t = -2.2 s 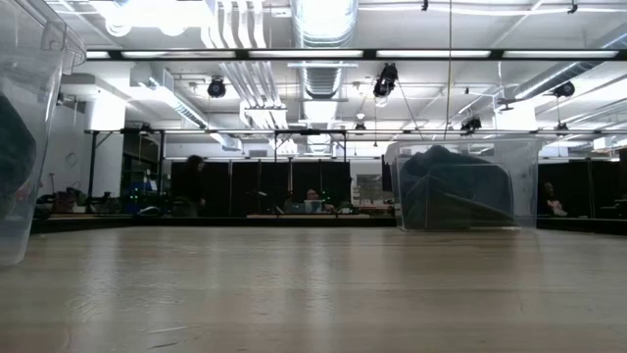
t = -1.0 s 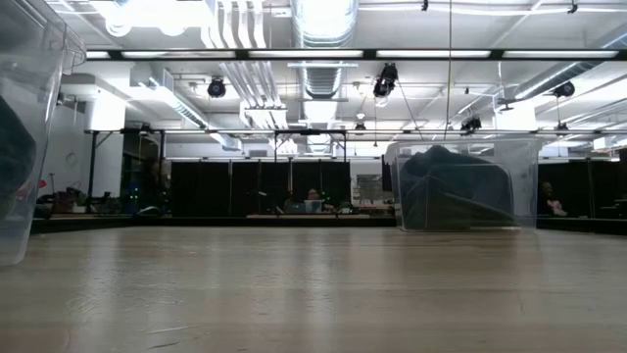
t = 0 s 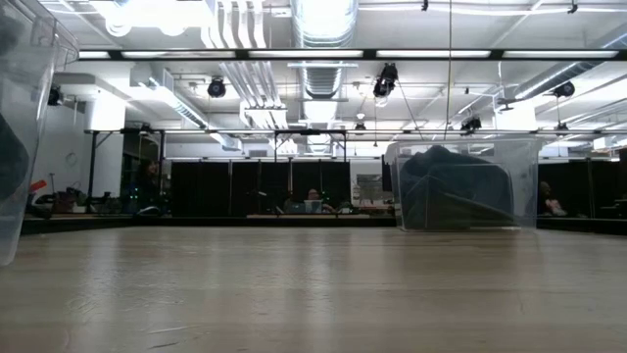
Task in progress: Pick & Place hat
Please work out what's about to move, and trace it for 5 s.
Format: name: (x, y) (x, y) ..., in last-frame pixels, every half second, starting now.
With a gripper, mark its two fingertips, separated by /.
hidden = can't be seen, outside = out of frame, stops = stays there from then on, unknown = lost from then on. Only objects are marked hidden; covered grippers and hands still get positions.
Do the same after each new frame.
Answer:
dark teal fabric hat: (10, 160) (10, 160) (10, 160) (10, 160) (10, 160) (10, 160) (10, 162) (10, 172) (10, 181) stops

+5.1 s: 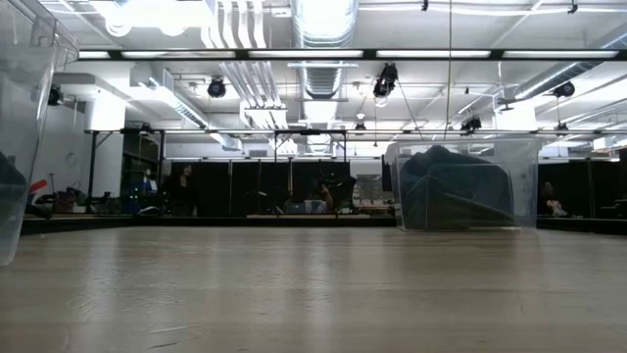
robot's left gripper: outside outside outside outside outside outside outside (106, 40)/(92, 19) (120, 39)/(105, 16) (118, 12)/outside (134, 57)/(124, 38)

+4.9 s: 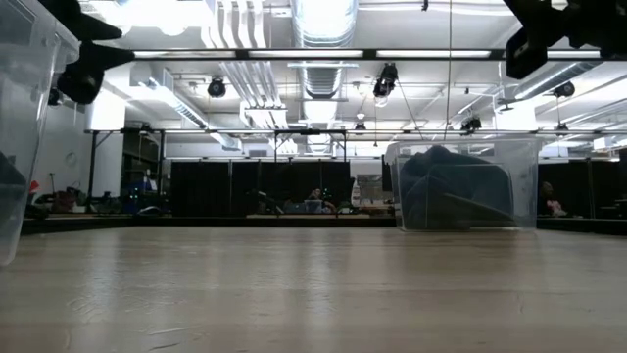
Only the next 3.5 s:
robot's left gripper: (130, 56)/(120, 36) (140, 65)/(132, 49) (137, 95)/(129, 81) (137, 95)/(129, 82) (138, 94)/(132, 80) (141, 97)/(136, 83) stops
robot's right gripper: outside outside outside (543, 2)/(523, 22) (552, 3)/(531, 22) stops

